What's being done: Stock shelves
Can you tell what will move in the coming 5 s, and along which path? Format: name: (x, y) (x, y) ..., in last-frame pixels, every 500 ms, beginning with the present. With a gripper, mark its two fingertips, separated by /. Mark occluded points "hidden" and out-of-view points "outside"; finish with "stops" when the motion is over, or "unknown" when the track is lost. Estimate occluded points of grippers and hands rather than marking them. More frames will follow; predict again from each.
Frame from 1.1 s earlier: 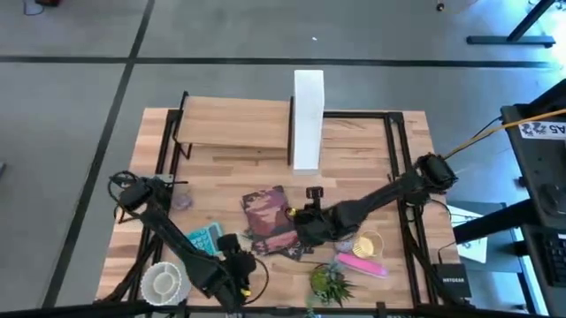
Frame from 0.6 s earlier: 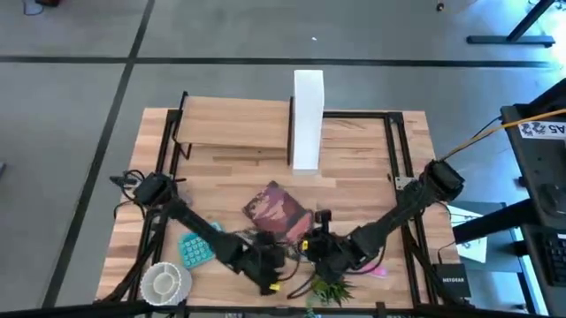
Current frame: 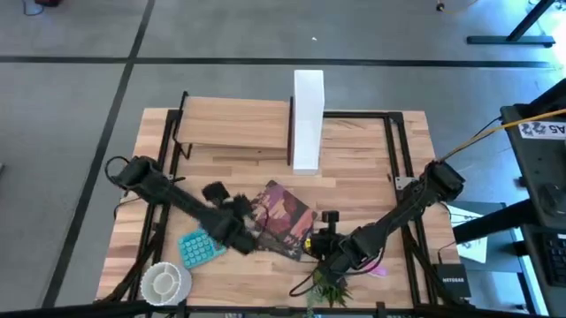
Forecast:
camouflage patterned cloth: (279, 221) (280, 221) (281, 222) (281, 222) (283, 224) stops
left gripper: (253, 225)/(251, 216) (256, 233)/(252, 223) (259, 240)/(253, 230) (262, 245)/(258, 239) (267, 243)/(263, 239) (272, 240)/(267, 236) (266, 240)/(261, 233) (258, 237)/(254, 227) (263, 237)/(260, 226) (261, 237)/(257, 226) (253, 233)/(249, 224)
right gripper: (306, 246)/(310, 252) (306, 243)/(310, 250) (306, 240)/(310, 249) (297, 221)/(303, 226) (293, 222)/(300, 224) (293, 228)/(300, 228) (303, 226)/(308, 230) (312, 226)/(316, 234) (311, 225)/(316, 234) (310, 219)/(314, 229) (315, 214)/(319, 224)

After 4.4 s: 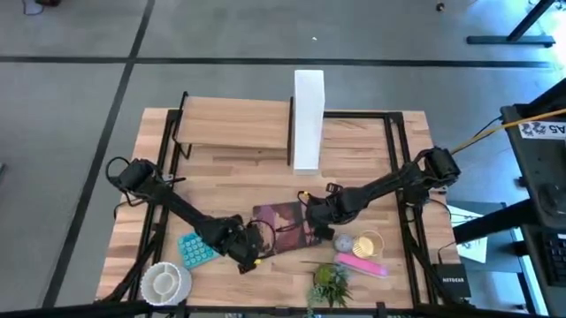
left gripper: (263, 238)/(258, 226) (255, 234)/(251, 225) (247, 230)/(243, 223) (235, 216)/(233, 212) (221, 195)/(221, 193) (209, 184)/(209, 182) (215, 188)/(215, 185) (218, 184)/(218, 182) stops
right gripper: (309, 220)/(313, 230) (314, 215)/(318, 225) (320, 210)/(323, 220) (334, 206)/(336, 213) (355, 201)/(355, 204) (358, 197)/(359, 200) (355, 193)/(356, 196) (350, 180)/(350, 183) (348, 173)/(348, 175) stops

